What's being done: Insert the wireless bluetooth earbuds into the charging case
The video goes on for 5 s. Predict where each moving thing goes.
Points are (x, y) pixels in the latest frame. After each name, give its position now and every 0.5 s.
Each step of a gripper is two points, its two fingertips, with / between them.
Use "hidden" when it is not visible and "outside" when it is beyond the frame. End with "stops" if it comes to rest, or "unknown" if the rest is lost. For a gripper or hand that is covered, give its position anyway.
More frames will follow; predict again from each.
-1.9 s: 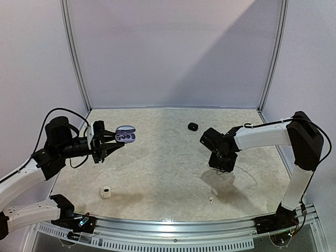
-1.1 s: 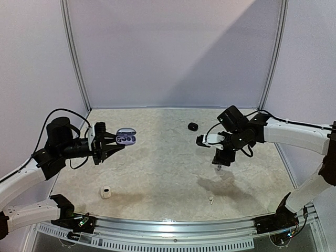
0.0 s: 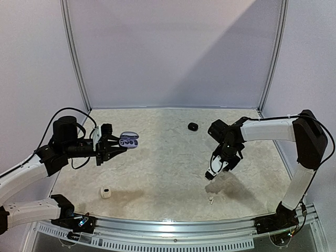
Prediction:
silvery purple earbud: hidden hidden (213, 161) (188, 128) (145, 125) (138, 139) (137, 140) (137, 140) hidden hidden hidden
robot's right gripper: (224, 170)/(218, 165) (220, 167)/(219, 166) (214, 159)/(214, 159) (192, 125)/(192, 125) (146, 123)/(146, 123) (141, 137)/(141, 136) (140, 139)/(140, 139) (141, 138)/(141, 138) (141, 137)/(141, 136) (140, 142)/(140, 142) (141, 142)/(141, 141)

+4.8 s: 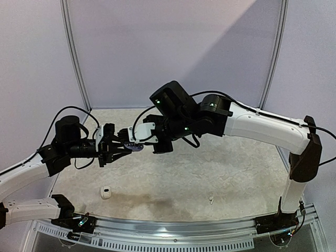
silvery purple earbud: hidden hidden (140, 144) (140, 143) (139, 142) (139, 141) (140, 139) (151, 137) (161, 137) (173, 153) (185, 168)
robot's right gripper: (140, 142)/(140, 141) (141, 142)/(141, 141) (145, 145)/(145, 140) (144, 144)/(144, 140) (144, 142)/(144, 138) (141, 141)/(141, 139) (142, 139)/(142, 138) (146, 133)/(146, 132) (169, 137)/(169, 137) (193, 169)/(194, 169) (196, 173)/(196, 171)

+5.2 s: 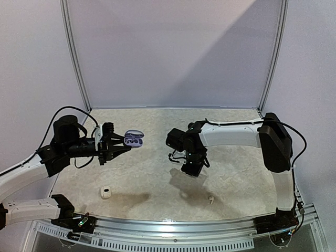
silvery purple earbud: (191, 176) (190, 175) hidden hidden (141, 135) (139, 137) (138, 138) (138, 138) (137, 143) hidden hidden
robot's right gripper: (194, 172)/(195, 171) (193, 172)/(193, 171) (184, 149)/(184, 148) (151, 121)/(151, 121) (143, 133)/(143, 132) (143, 135)/(143, 135) (142, 137)/(142, 135) (143, 139)/(143, 133) (146, 118)/(151, 104) (136, 135)/(143, 125) (170, 120)/(184, 110)

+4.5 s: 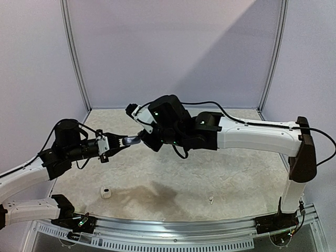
purple charging case: (132, 140) (136, 138) (140, 136) (144, 134) (142, 136) stops
black charging case: hidden hidden hidden (191, 128) (191, 128) (192, 127) (182, 119) (153, 104) (143, 111) (141, 110) (140, 110)
robot's left gripper: (127, 138)/(129, 145) (134, 139)/(136, 145) (136, 120)/(139, 120) (141, 135)/(144, 133) (132, 138)/(145, 131) (131, 139)/(144, 134) (139, 102)/(149, 102) (147, 110)/(152, 111) (138, 109)/(140, 112) (133, 103)/(135, 106) (138, 107)/(140, 110)
robot's right gripper: (138, 135)/(146, 125) (174, 119)/(188, 109) (190, 109)/(205, 103) (186, 131)/(196, 121) (189, 131)/(195, 123) (190, 130)/(194, 125) (185, 122)/(188, 114) (150, 107)/(153, 94) (142, 110)/(145, 96) (142, 112)/(145, 97) (139, 114)/(141, 99)

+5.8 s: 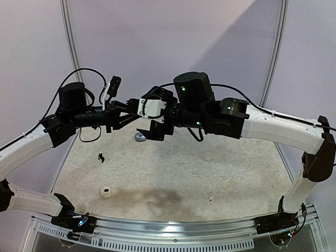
black charging case: (139, 112) (140, 118) (140, 121) (141, 123) (142, 122) (143, 121) (143, 122) (144, 124) stops
robot's left gripper: (139, 112)/(140, 114) (137, 119)/(138, 124) (138, 121)/(138, 127) (138, 120)/(139, 133) (140, 121)/(141, 132) (141, 121)/(141, 126) (140, 121)/(141, 126) (141, 126)/(142, 131) (141, 125)/(142, 130) (141, 125)/(142, 131) (141, 123)/(142, 135)
robot's right gripper: (138, 129)/(142, 98) (149, 120)/(152, 106) (142, 125)/(143, 118) (144, 126)/(145, 120) (145, 125)/(146, 119) (145, 125)/(146, 117) (144, 122)/(148, 111) (145, 116)/(150, 105) (145, 120)/(147, 113) (146, 121)/(146, 116) (146, 121)/(147, 118)

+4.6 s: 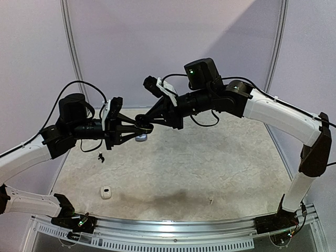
black charging case: (144, 124) (144, 125) (145, 125) (145, 125) (145, 124) (138, 118) (127, 106) (123, 103) stops
robot's left gripper: (141, 126)/(142, 131) (141, 121)/(143, 135) (142, 126)/(143, 136) (142, 128)/(143, 133) (142, 127)/(143, 132) (136, 129)/(137, 134) (125, 109)/(125, 113) (123, 108)/(123, 112) stops
robot's right gripper: (146, 120)/(146, 117) (147, 122)/(147, 119) (147, 120)/(147, 117) (147, 120)/(147, 117) (146, 119)/(149, 110) (145, 113)/(149, 99) (143, 106)/(150, 97) (132, 112)/(136, 102) (129, 110)/(131, 105) (127, 109)/(128, 103) (127, 109)/(128, 105)

